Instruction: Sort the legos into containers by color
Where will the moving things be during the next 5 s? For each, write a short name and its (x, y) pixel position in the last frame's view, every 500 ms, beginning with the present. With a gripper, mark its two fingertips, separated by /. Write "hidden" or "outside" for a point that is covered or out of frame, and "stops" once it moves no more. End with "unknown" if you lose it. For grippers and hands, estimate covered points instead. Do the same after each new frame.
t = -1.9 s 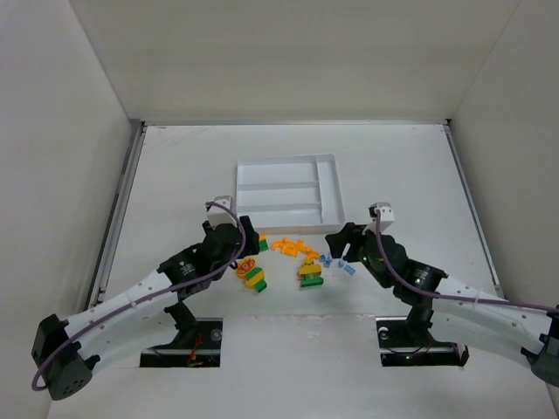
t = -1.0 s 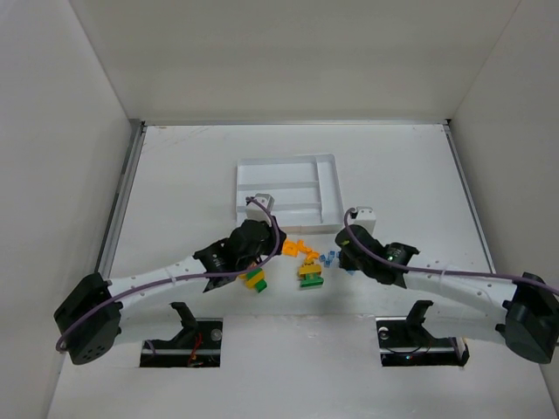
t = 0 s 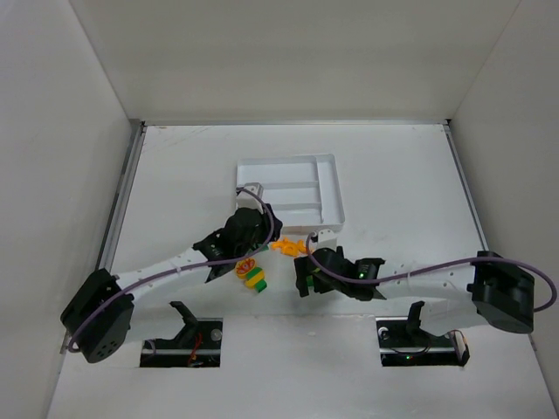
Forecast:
long green brick: (312, 282) (312, 282) hidden hidden (295, 257) hidden hidden hidden (300, 258) (300, 256) (310, 242)
small green brick: (310, 276) hidden hidden hidden (290, 253) (290, 251) (290, 251) (289, 249) (295, 255) (295, 253) (304, 239)
long yellow brick: hidden hidden hidden (300, 240) (289, 246) (286, 245) (286, 244) (284, 240) (272, 227) (272, 229) (292, 265)
small yellow brick: hidden hidden hidden (300, 234) (286, 241) hidden hidden hidden (268, 223) (268, 223) (289, 262)
robot's left gripper: (270, 222)/(281, 222) (262, 223)/(274, 221) (260, 229)/(275, 225) (268, 233)/(283, 228) (277, 237)/(290, 230) (282, 243)/(292, 238) (286, 242)/(293, 239) (283, 239)/(289, 235) (267, 228)/(273, 223) (266, 230)/(272, 226) (287, 261)/(295, 260)
robot's right gripper: (297, 284)/(323, 276) (297, 283)/(323, 276) (303, 282)/(323, 277) (297, 264)/(316, 257) (284, 261)/(300, 252) (284, 259)/(299, 249) (284, 258)/(300, 248) (283, 256)/(298, 247) (288, 263)/(304, 254) (289, 262)/(304, 253) (298, 245)/(315, 239)

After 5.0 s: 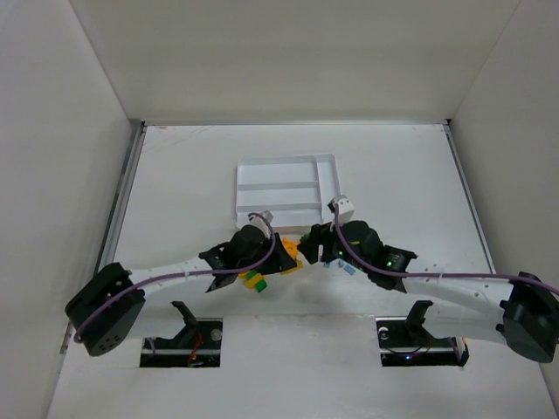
long green brick: (310, 241) (306, 268) (304, 278) (301, 273) (300, 271) hidden hidden hidden hidden hidden (327, 174)
small green brick: (305, 238) (301, 265) (299, 275) (296, 271) (294, 268) (292, 267) (284, 256) (278, 248) (283, 250) (284, 248) (286, 244)
robot's left gripper: (287, 264)/(295, 263) (282, 263)/(297, 261) (282, 256)/(292, 253) (287, 262)/(295, 259) (290, 266)/(298, 263) (293, 264)/(298, 261) (280, 250)/(285, 247) (275, 247)/(280, 244) (279, 250)/(286, 247) (279, 247)/(286, 245) (289, 230)/(296, 228)
robot's right gripper: (298, 245)/(315, 239) (296, 276)/(311, 264) (297, 282)/(311, 267) (291, 278)/(304, 262) (289, 278)/(301, 261) (288, 277)/(300, 260) (293, 279)/(306, 263) (316, 216)/(335, 210) (318, 177)/(337, 177) (318, 165)/(338, 166) (340, 174)/(345, 175)

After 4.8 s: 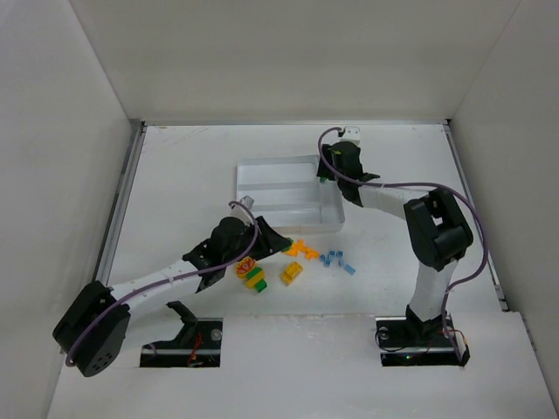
small green brick: (286, 244) hidden hidden hidden (330, 187) stops
long yellow brick: (292, 273) (292, 273) (292, 273) (292, 273) (292, 273) (292, 273) (291, 262) (290, 244) (290, 233) (289, 230) (281, 228)
small yellow brick: (288, 273) (288, 273) (288, 273) (288, 273) (288, 273) (288, 273) (289, 263) (292, 245) (295, 233) (295, 230) (302, 215)
robot's left gripper: (282, 243)/(289, 241) (308, 202)/(317, 200) (322, 182)/(331, 181) (317, 177)/(334, 177) (276, 202)/(289, 201) (254, 230)/(266, 228) (255, 231)/(266, 229) (271, 233)/(284, 230) (278, 232)/(288, 229) (282, 229)/(288, 226) (271, 229)/(276, 226)
robot's right gripper: (323, 165)/(340, 166) (358, 190)/(362, 191) (362, 213)/(367, 215) (348, 220)/(360, 223) (295, 267)/(311, 259) (281, 271)/(296, 261) (287, 271)/(294, 266) (295, 234)/(303, 232) (292, 230)/(299, 229) (294, 228)/(301, 228) (305, 209)/(310, 211)

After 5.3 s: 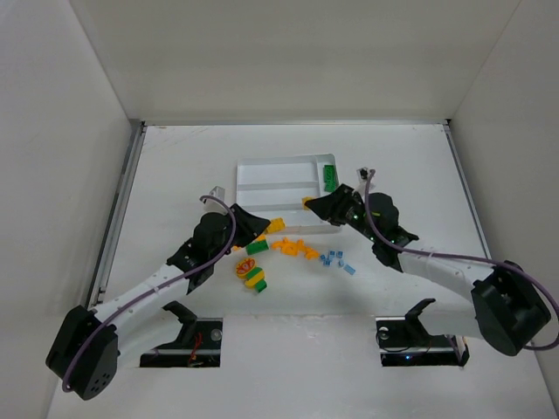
long yellow brick: (274, 226) (255, 216) (265, 197) (279, 170) (279, 175) stops
small yellow brick: (307, 203) (288, 173) (299, 175) stops
round yellow piece with red print: (245, 266) (245, 266) (245, 266) (245, 266) (245, 266) (245, 266) (245, 266) (245, 265) (253, 249) (262, 224) (261, 221)
curved green brick: (252, 273) (252, 273) (252, 273) (252, 273) (252, 273) (252, 273) (252, 273) (253, 271) (260, 256) (270, 232) (269, 229)
curved yellow brick: (256, 279) (256, 279) (256, 279) (256, 279) (256, 279) (256, 279) (256, 279) (255, 278) (263, 263) (272, 239) (271, 236)
small green brick: (260, 285) (260, 285) (260, 285) (260, 285) (260, 285) (260, 285) hidden hidden (267, 268) (276, 245) (275, 242)
robot's left gripper: (263, 224)/(268, 220) (245, 215)/(250, 211) (252, 198)/(257, 194) (269, 169)/(274, 165) (267, 174)/(280, 164) (246, 196)/(255, 191) (230, 233)/(239, 227) (229, 254)/(239, 248) (234, 252)/(245, 245) (251, 237)/(262, 231) (255, 239)/(267, 233)
robot's right gripper: (306, 203)/(311, 204) (286, 173)/(294, 174) (295, 169)/(311, 168) (326, 186)/(332, 187) (304, 219)/(323, 217) (267, 284)/(282, 270) (257, 298)/(270, 283) (256, 290)/(265, 281) (263, 275)/(271, 268) (272, 249)/(280, 244) (269, 246)/(277, 242)

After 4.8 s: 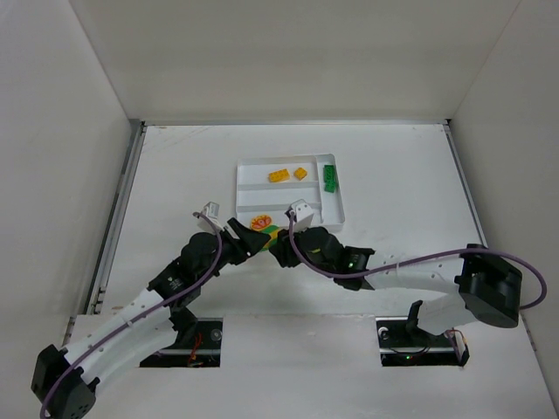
round yellow piece with red print: (261, 223) (260, 218) (264, 212) (261, 212) (259, 213) (249, 210) (263, 217) (268, 222) (272, 228) stops
curved green brick: (269, 230) (268, 227) (271, 221) (268, 220) (267, 222) (257, 219) (268, 228) (272, 235) (277, 241) stops
curved yellow brick: (272, 237) (271, 234) (273, 228) (271, 227) (270, 228) (260, 226) (270, 235) (274, 242) (278, 249) stops
small green brick: (275, 244) (274, 240) (276, 234) (274, 232) (273, 234) (299, 219) hidden hidden hidden hidden hidden
robot's left gripper: (256, 241)/(268, 235) (257, 235)/(267, 229) (256, 233)/(266, 226) (259, 229)/(265, 224) (258, 228)/(264, 224) (248, 227)/(255, 223) (258, 233)/(264, 232) (263, 240)/(269, 239) (266, 244)/(271, 244) stops
robot's right gripper: (270, 248)/(277, 243) (269, 244)/(277, 239) (270, 237)/(279, 233) (266, 237)/(274, 233) (266, 239)/(274, 235) (294, 221)/(303, 220) (324, 206)/(333, 206) (322, 199)/(342, 200) (295, 204)/(311, 201) (280, 220)/(287, 212) (277, 225)/(281, 219)

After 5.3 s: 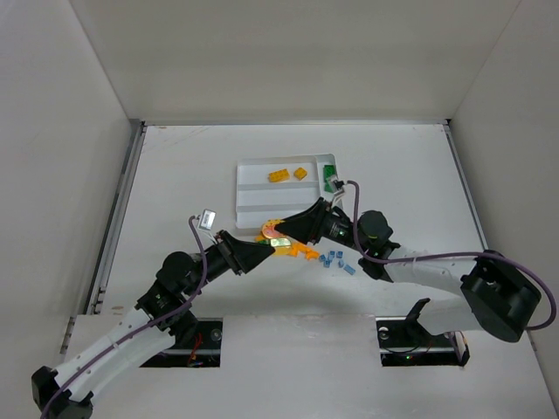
round yellow piece with red print: (273, 229) (275, 223) (280, 195) (278, 169) (266, 169) (254, 171) (250, 168) stops
curved green brick: (279, 242) (280, 238) (282, 240) (271, 231) (255, 220) (253, 218) (263, 221) (270, 223) (272, 225) (273, 228) (271, 230)
curved yellow brick: (280, 250) (282, 248) (283, 249) (272, 238) (256, 227) (255, 225) (265, 229) (271, 230) (273, 232) (274, 236) (272, 237)
robot's left gripper: (270, 245)/(273, 247) (271, 244)/(274, 245) (274, 247)/(277, 248) (264, 234)/(268, 233) (242, 226)/(246, 222) (244, 226)/(247, 223) (256, 229)/(258, 227) (263, 230)/(264, 228) (264, 230)/(264, 227) (265, 235)/(265, 232) (262, 237)/(263, 234)
robot's right gripper: (276, 226)/(277, 223) (279, 220)/(280, 217) (290, 182)/(292, 179) (281, 165)/(288, 166) (264, 165)/(272, 166) (260, 171)/(277, 173) (282, 202)/(291, 203) (282, 210)/(284, 208) (275, 220)/(276, 219) (272, 221)/(273, 221) (272, 224)/(273, 223)

